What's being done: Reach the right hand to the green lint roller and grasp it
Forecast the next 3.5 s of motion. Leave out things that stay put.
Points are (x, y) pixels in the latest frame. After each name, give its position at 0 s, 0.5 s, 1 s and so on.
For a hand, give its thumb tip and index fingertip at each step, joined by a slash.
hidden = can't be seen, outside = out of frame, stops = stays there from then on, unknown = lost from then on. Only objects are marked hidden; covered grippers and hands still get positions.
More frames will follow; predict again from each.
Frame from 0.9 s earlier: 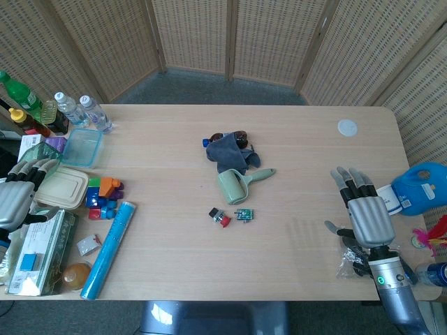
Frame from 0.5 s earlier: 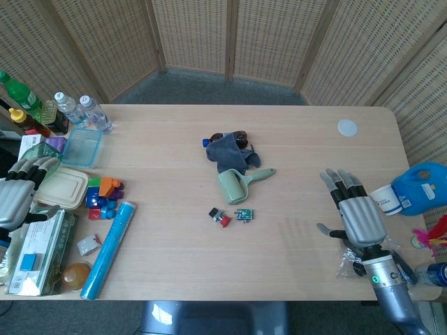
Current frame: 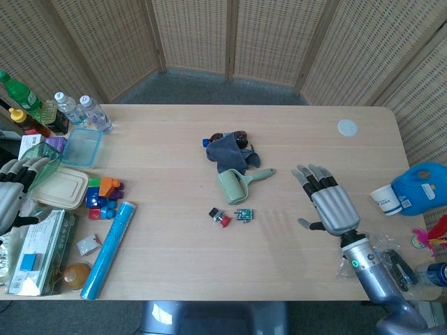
green lint roller: (242, 185) (242, 185) (242, 185) (242, 185) (241, 186) (243, 187) (248, 183) (261, 160)
left robot hand: (51, 208)/(48, 159) (50, 214)/(46, 165) (53, 214)/(52, 165) (53, 214)/(51, 165) (52, 215)/(50, 166) (53, 217)/(50, 167) stops
right robot hand: (299, 220)/(293, 171) (274, 201)/(263, 161) (255, 200)/(238, 166) (250, 197)/(230, 170) (249, 194)/(235, 172) (250, 192)/(240, 176) (255, 187)/(244, 172) (265, 167)/(258, 149)

